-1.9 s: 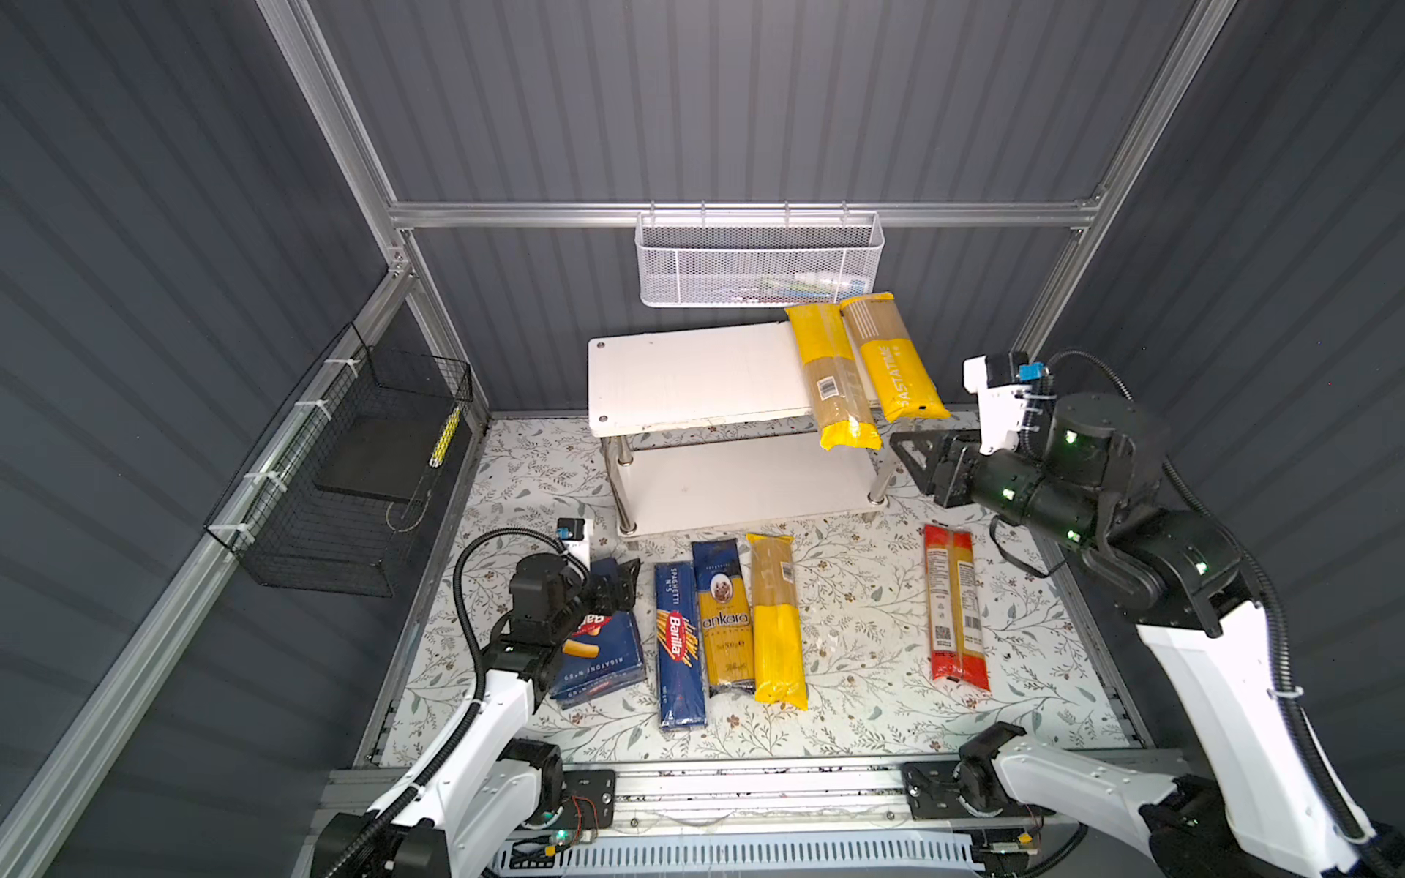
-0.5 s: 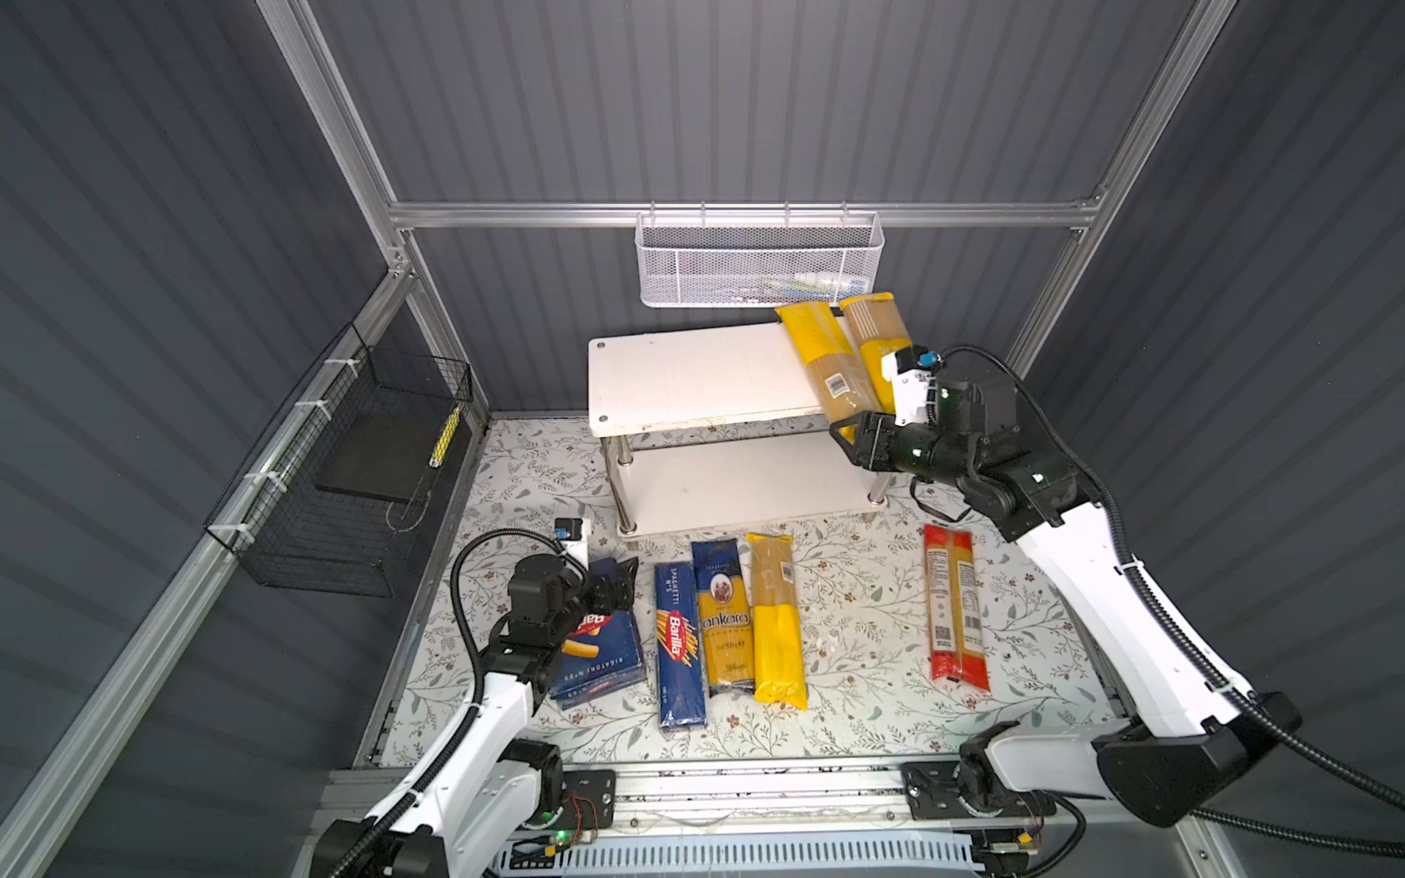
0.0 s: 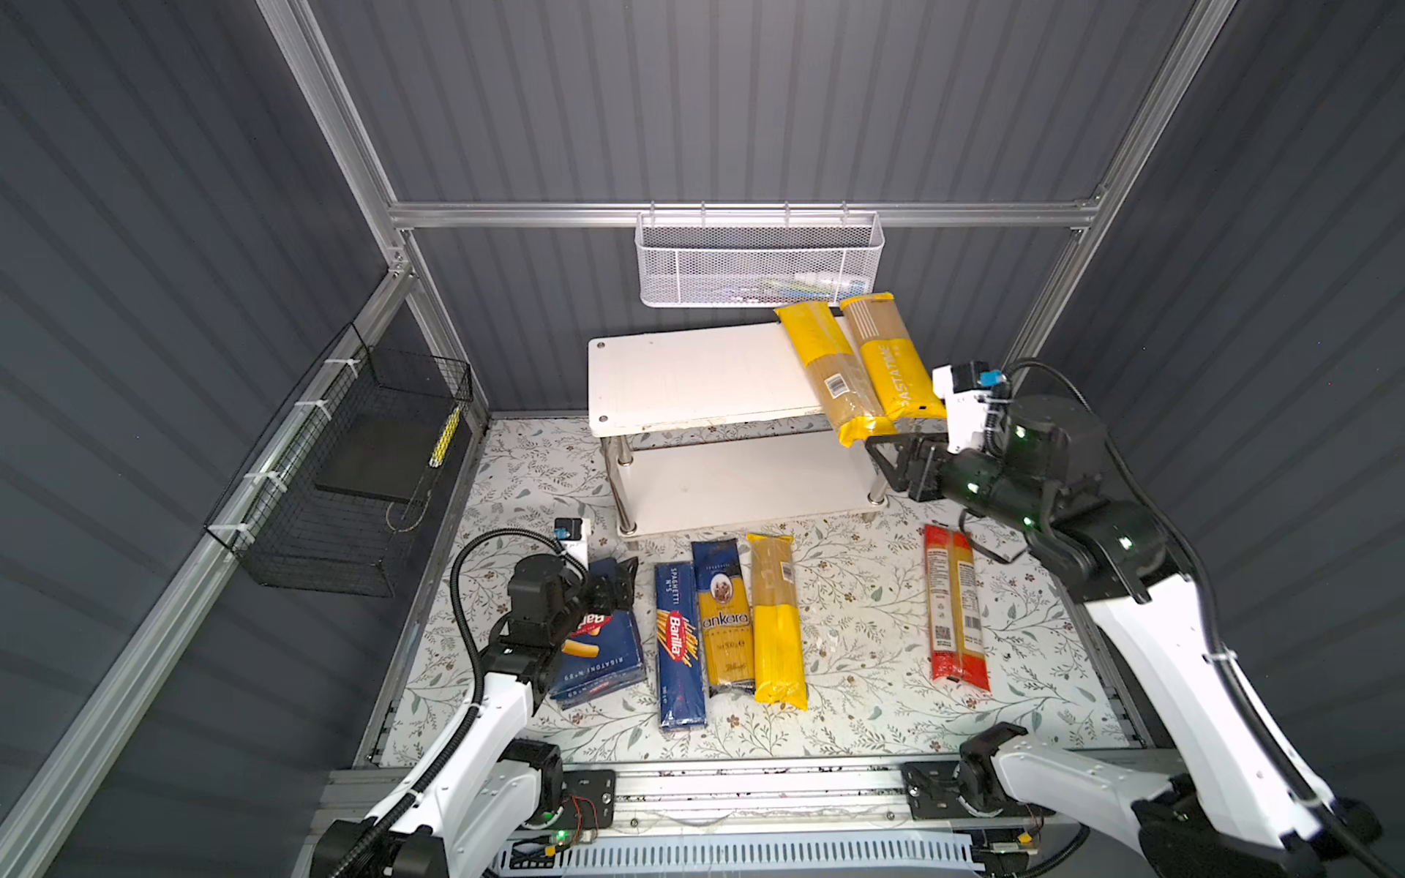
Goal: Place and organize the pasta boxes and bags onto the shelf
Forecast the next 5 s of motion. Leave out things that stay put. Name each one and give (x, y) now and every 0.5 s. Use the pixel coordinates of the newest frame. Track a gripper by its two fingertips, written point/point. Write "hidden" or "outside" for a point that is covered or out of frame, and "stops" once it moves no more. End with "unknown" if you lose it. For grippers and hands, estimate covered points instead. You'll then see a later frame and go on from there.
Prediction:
robot's right gripper: (866, 442)/(893, 441) (897, 530)/(928, 533) (883, 486)/(914, 488) (881, 458)/(909, 459) (877, 445)/(897, 445) (888, 446)/(897, 446) (890, 459)/(896, 459) (879, 462)/(899, 463) (876, 442)/(889, 443) (881, 454)/(898, 456) (898, 483)/(927, 489)

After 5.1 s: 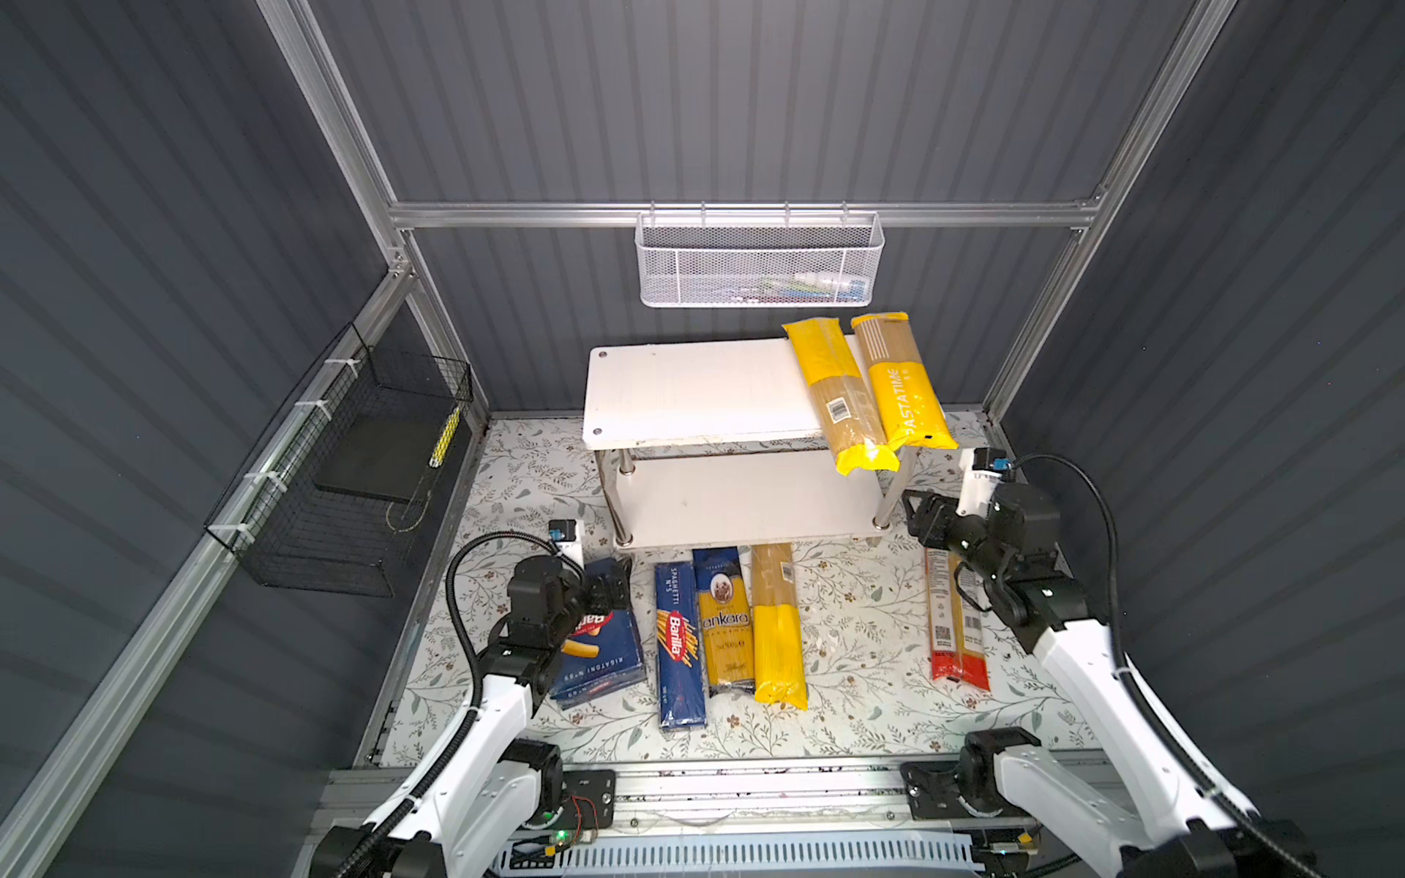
robot's right gripper: (904, 495)/(934, 500) (921, 565)/(961, 586) (936, 556)/(984, 588) (934, 556)/(982, 587) (928, 558)/(972, 584) (909, 573)/(954, 597) (927, 567)/(977, 600) (922, 585)/(966, 621) (901, 581)/(942, 615) (915, 572)/(965, 603) (911, 585)/(964, 610)

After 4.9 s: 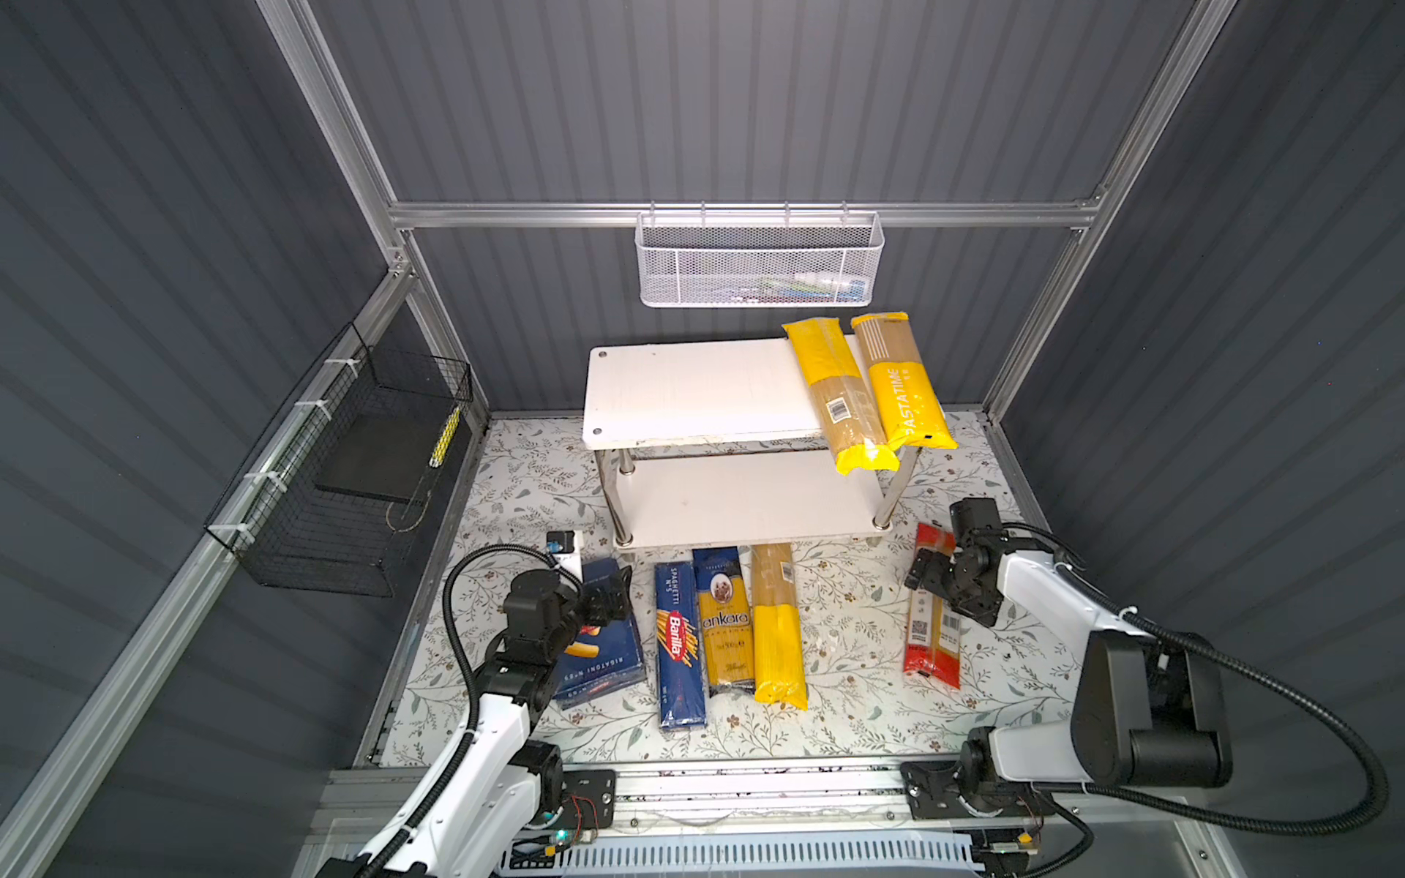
robot's right gripper: (913, 584)/(966, 610) (908, 581)/(961, 604) (908, 586)/(956, 605) (915, 587)/(948, 601) (919, 587)/(938, 597) (923, 571)/(932, 576) (910, 575)/(952, 601) (893, 593)/(942, 620) (892, 586)/(942, 612) (901, 592)/(936, 610) (907, 594)/(927, 606)

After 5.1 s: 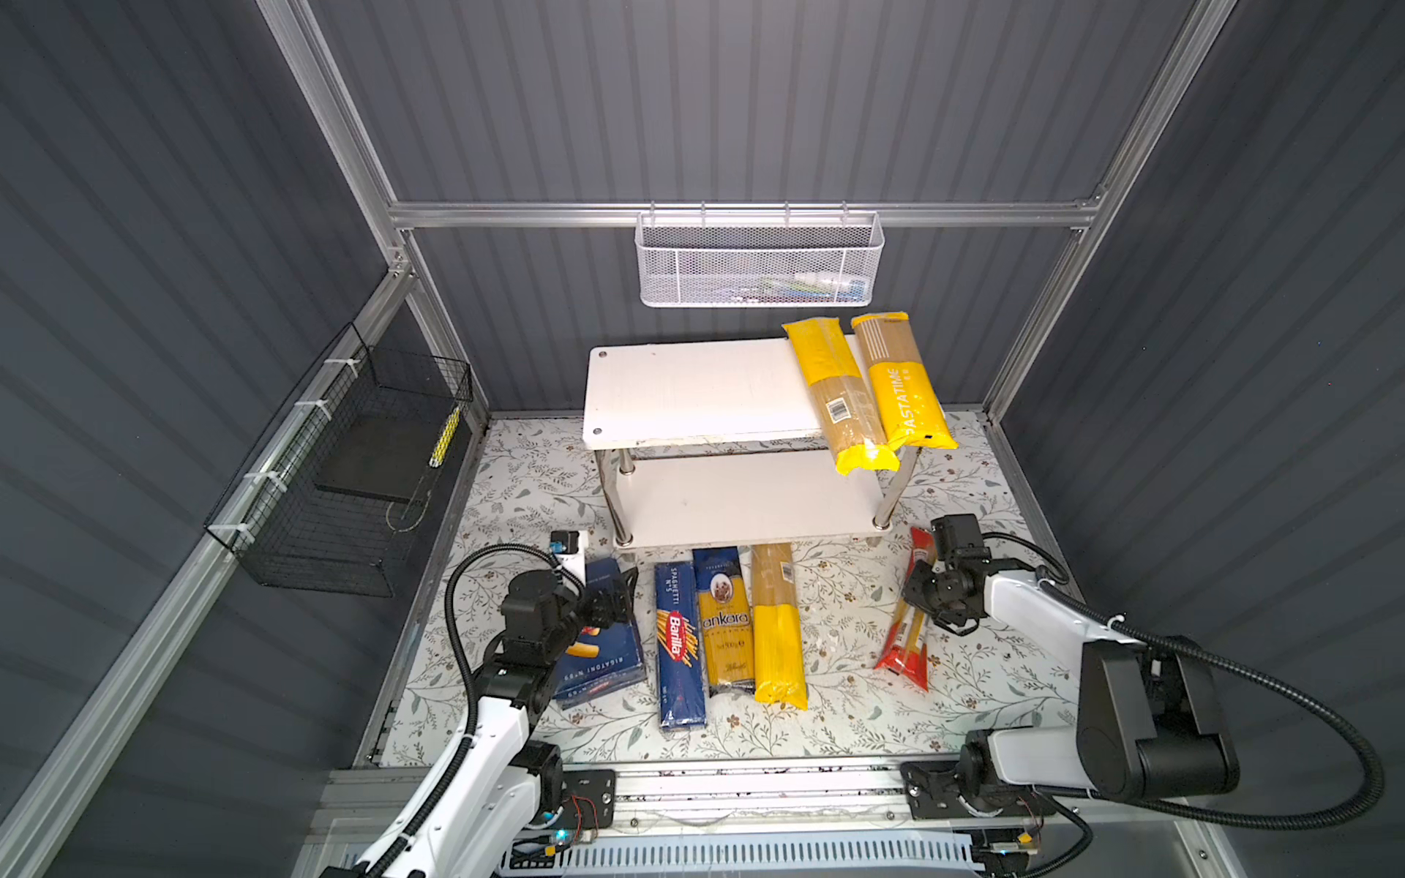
red spaghetti bag: (913, 608) (916, 611) (929, 606) (960, 538) (955, 481) (904, 425) (839, 384) (805, 374) (795, 374) (790, 372) (784, 378)
robot's right gripper: (908, 595)/(925, 604) (909, 593)/(922, 601) (923, 588)/(935, 596) (951, 524)/(964, 530) (950, 473)/(963, 478) (885, 419)/(898, 420) (819, 371)/(832, 373) (791, 368)/(804, 371) (780, 364)/(793, 366) stops

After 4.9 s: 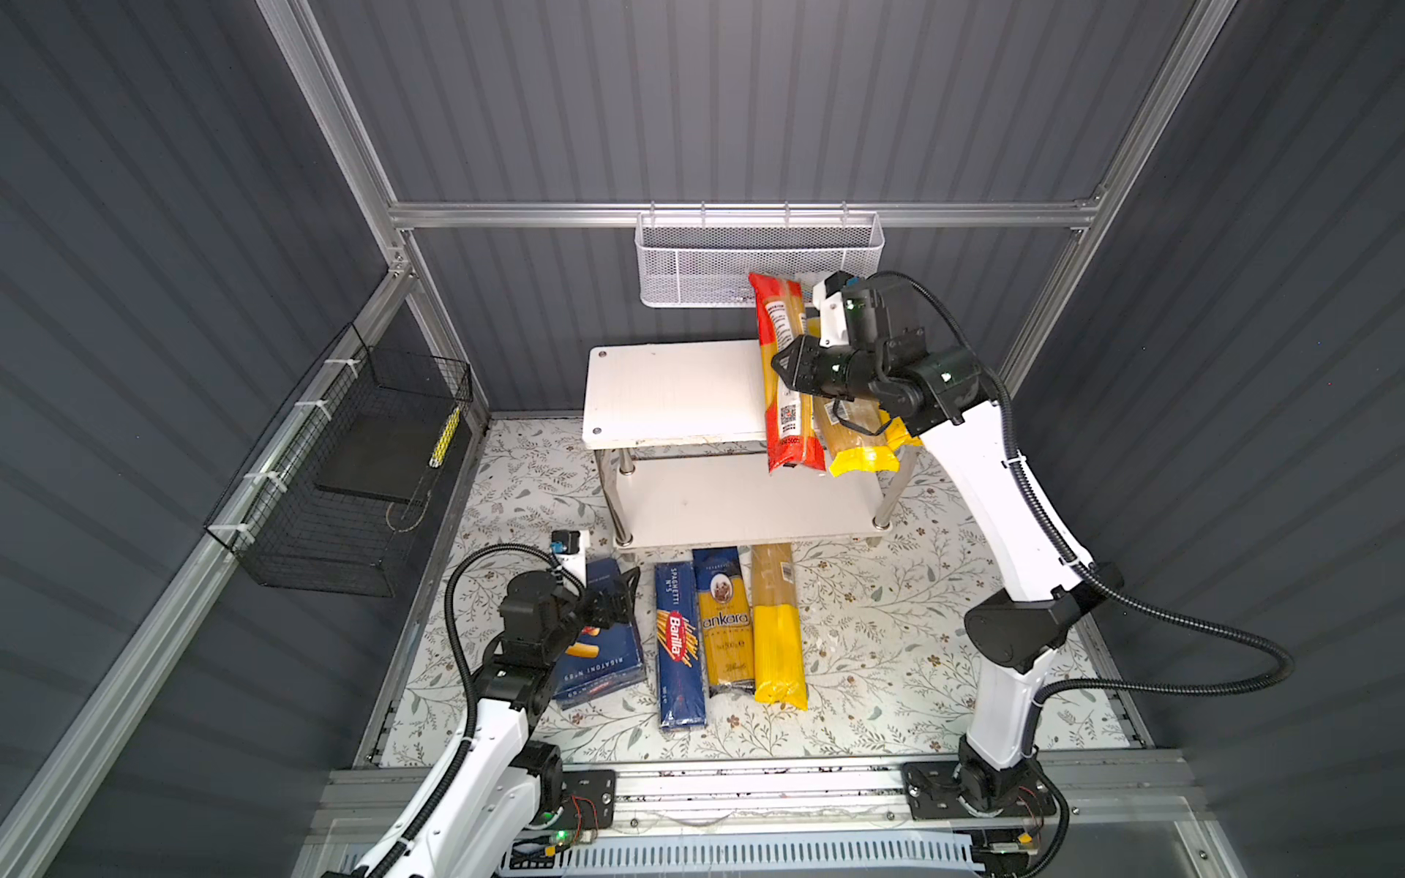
robot's right gripper: (773, 362)/(785, 365) (772, 346)/(794, 351) (793, 376)/(820, 373) (784, 488)/(811, 477) (773, 480)/(803, 468) (753, 471)/(783, 458) (762, 552)/(796, 526) (781, 607)/(828, 592) (763, 620)/(816, 612) (747, 614)/(800, 610) (746, 616)/(799, 612)

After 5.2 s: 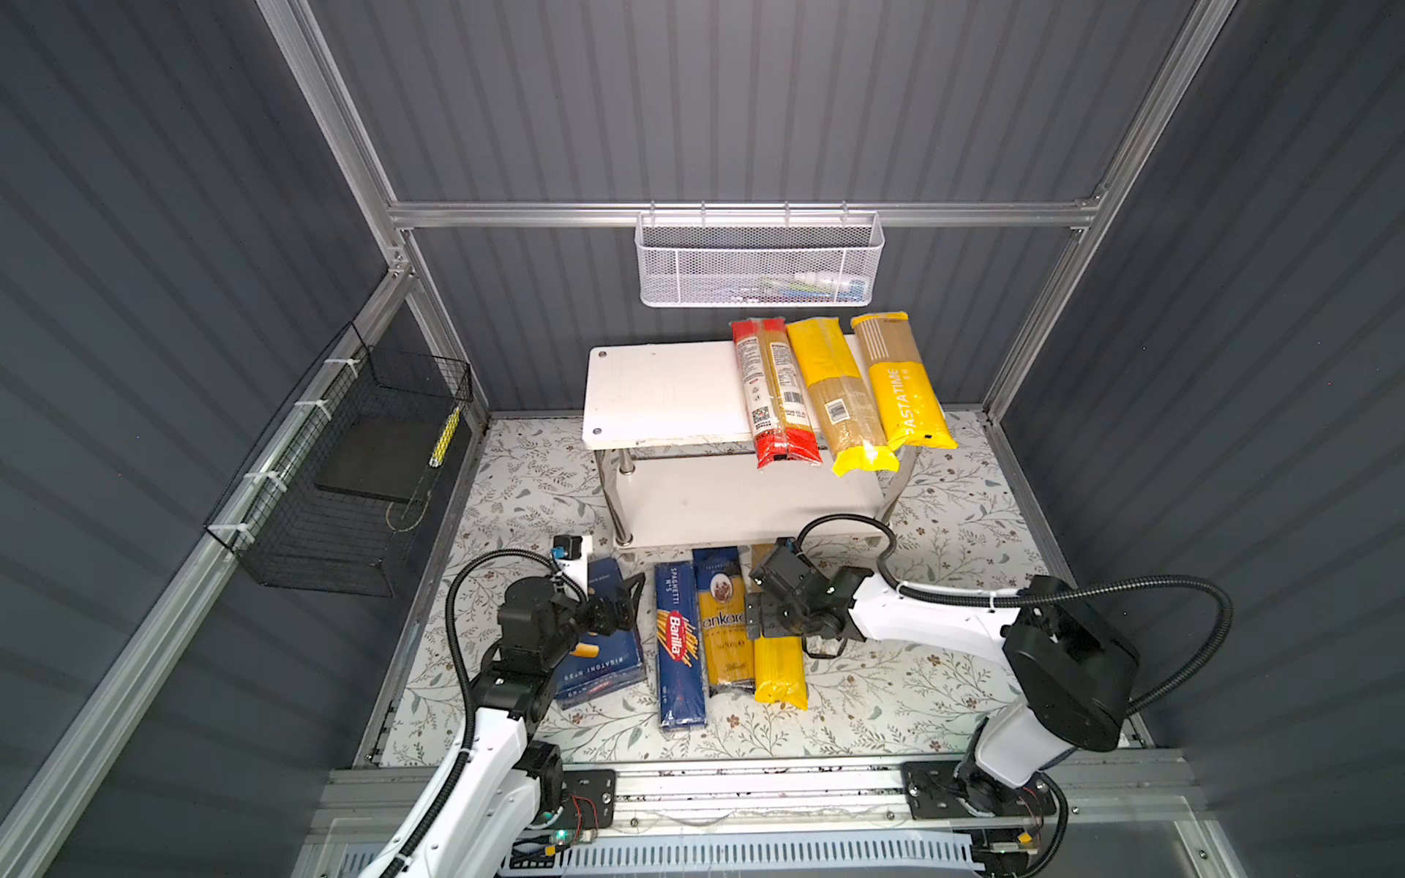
robot's right gripper: (749, 617)/(802, 614) (765, 631)/(818, 628) (792, 646)/(847, 643) (787, 634)/(839, 620) (781, 627)/(830, 612) (771, 630)/(818, 610) (772, 629)/(817, 610) (778, 625)/(811, 613) (787, 622)/(802, 618) (782, 640)/(795, 637) (770, 619)/(781, 616)

